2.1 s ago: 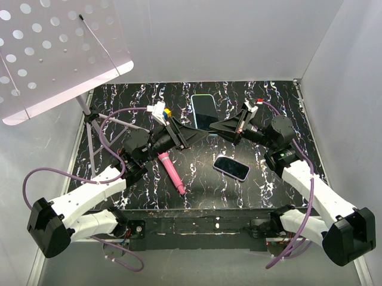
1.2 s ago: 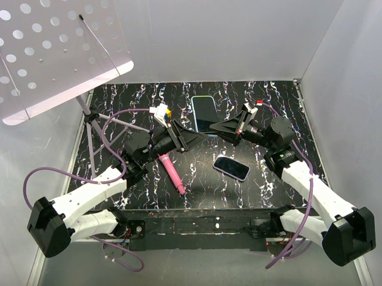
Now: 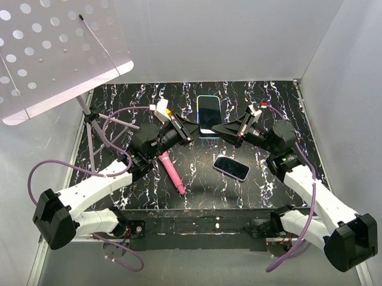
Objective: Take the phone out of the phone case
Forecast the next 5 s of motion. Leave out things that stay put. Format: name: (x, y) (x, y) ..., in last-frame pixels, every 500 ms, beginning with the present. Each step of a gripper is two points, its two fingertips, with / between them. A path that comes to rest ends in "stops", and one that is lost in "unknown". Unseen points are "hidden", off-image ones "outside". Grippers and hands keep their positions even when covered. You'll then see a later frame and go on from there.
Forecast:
black phone: (209, 115) (209, 135) (224, 144) (232, 146) (236, 135) (239, 112) (237, 102) (235, 105) stops
light blue phone case: (209, 117) (195, 111) (199, 111) (198, 106) stops
robot's left gripper: (207, 126)/(207, 125) (195, 121)/(196, 120) (198, 115)/(199, 114) (195, 112)/(196, 111) (191, 111)/(195, 107) (184, 122)/(194, 111) (203, 155)/(216, 149) (181, 164)/(193, 164) (176, 162)/(194, 161) (182, 160)/(200, 159) (185, 163)/(203, 160)
robot's right gripper: (212, 129)/(212, 129) (214, 148)/(214, 148) (230, 156)/(230, 156) (234, 157)/(235, 157) (237, 146)/(237, 146) (242, 117)/(242, 117) (237, 111)/(237, 111) (238, 110)/(238, 110) (241, 110)/(250, 118) (241, 142)/(252, 151) (229, 157)/(239, 166)

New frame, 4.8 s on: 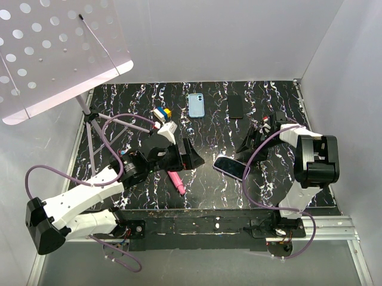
phone in lavender case: (231, 168) (220, 171) (218, 172) (218, 172) (217, 172) (217, 172) (216, 170) (211, 165) (201, 166) (201, 166) (195, 161)
robot's left gripper: (185, 163)/(204, 161) (183, 161)/(201, 158) (182, 162)/(200, 158) (179, 161)/(198, 158) (179, 161)/(198, 158) (179, 161)/(198, 158) (178, 162)/(196, 158) (176, 163)/(189, 151) (189, 159)/(199, 153) (201, 154)/(203, 154) (202, 148)/(203, 148)
robot's right gripper: (236, 151)/(247, 160) (217, 170)/(228, 176) (213, 171)/(230, 174) (211, 171)/(229, 174) (209, 172)/(228, 174) (207, 173)/(226, 174) (208, 175)/(225, 175) (204, 169)/(219, 167) (193, 169)/(205, 166) (193, 171)/(206, 166) (201, 172)/(207, 167)

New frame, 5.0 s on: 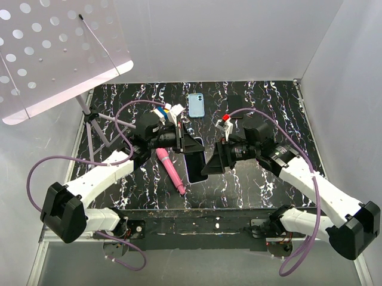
phone in lavender case: (195, 160) (198, 156) (198, 152) (199, 149) (198, 148) (196, 151) (195, 147) (195, 143) (193, 140) (189, 137) (183, 134)
robot's left gripper: (203, 148)/(204, 148) (207, 144)/(208, 143) (201, 139)/(201, 138) (201, 136)/(202, 136) (202, 134)/(202, 134) (203, 137)/(202, 136) (202, 132)/(201, 131) (205, 130)/(204, 128) (207, 132)/(206, 130) (195, 120)/(195, 119) (188, 117)/(188, 116)
robot's right gripper: (201, 172)/(206, 167) (197, 171)/(197, 171) (197, 166)/(197, 166) (199, 167)/(199, 166) (202, 172)/(202, 171) (198, 177)/(198, 176) (197, 173)/(198, 171) (196, 170)/(196, 168) (192, 156)/(192, 156) (194, 171)/(198, 164) (188, 163)/(189, 160)

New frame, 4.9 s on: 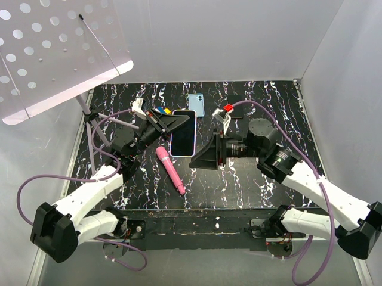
phone in lavender case: (183, 133) (183, 134) (182, 134) (186, 134) (186, 131) (188, 125) (197, 120) (203, 116) (205, 112) (203, 111) (196, 115)
robot's left gripper: (189, 117)/(189, 116) (187, 116)/(187, 115) (189, 118)/(189, 117) (195, 120)/(194, 118) (193, 115)/(193, 113) (191, 111)/(190, 110) (199, 101)/(198, 100) (203, 99)/(202, 98) (203, 96)/(202, 95) (202, 95)/(201, 94) (195, 101)/(194, 99)
robot's right gripper: (189, 165)/(190, 160) (186, 158)/(186, 157) (187, 159)/(187, 159) (188, 158)/(189, 157) (191, 152)/(192, 151) (193, 157)/(198, 155) (194, 145)/(199, 139) (198, 134)/(202, 131) (199, 133)/(202, 131) (198, 131)/(198, 131) (189, 137)/(191, 135)

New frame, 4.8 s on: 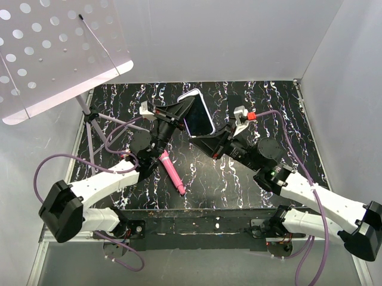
phone in lavender case: (196, 114) (195, 116) (195, 117) (200, 117) (203, 117) (202, 118) (199, 118) (193, 120) (190, 122) (187, 123) (186, 125)
robot's left gripper: (196, 100)/(195, 99) (196, 102)/(194, 100) (197, 104)/(195, 102) (199, 106)/(197, 104) (204, 108)/(202, 106) (219, 104)/(218, 102) (203, 104)/(202, 103) (194, 109)/(194, 108) (192, 111)/(192, 109) (194, 114)/(194, 113) (190, 111)/(190, 110)
robot's right gripper: (192, 136)/(193, 135) (188, 137)/(190, 134) (188, 137)/(190, 134) (193, 140)/(195, 138) (201, 141)/(201, 140) (201, 137)/(201, 137) (206, 148)/(210, 146) (206, 144)/(207, 143) (201, 142)/(201, 141) (200, 148)/(200, 148) (196, 133)/(196, 132)

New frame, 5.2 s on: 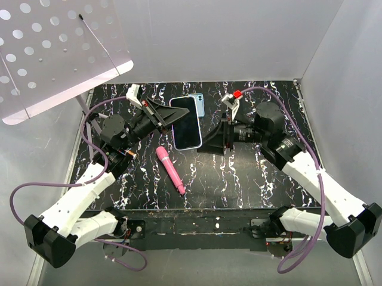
robot's left gripper: (188, 110)/(188, 109) (189, 110)/(189, 109) (191, 111)/(191, 110) (187, 107)/(186, 106) (187, 103)/(186, 101) (191, 115)/(190, 113) (188, 115)/(188, 114) (185, 113)/(185, 112) (184, 111)/(184, 110) (183, 112)/(183, 111) (186, 117)/(186, 113)
robot's right gripper: (197, 149)/(199, 142) (196, 148)/(195, 146) (193, 151)/(193, 151) (188, 145)/(188, 144) (185, 141)/(185, 140) (189, 135)/(192, 133) (203, 140)/(205, 139) (193, 143)/(195, 143) (191, 141)/(192, 142) (185, 140)/(187, 142) (184, 140)/(184, 140)

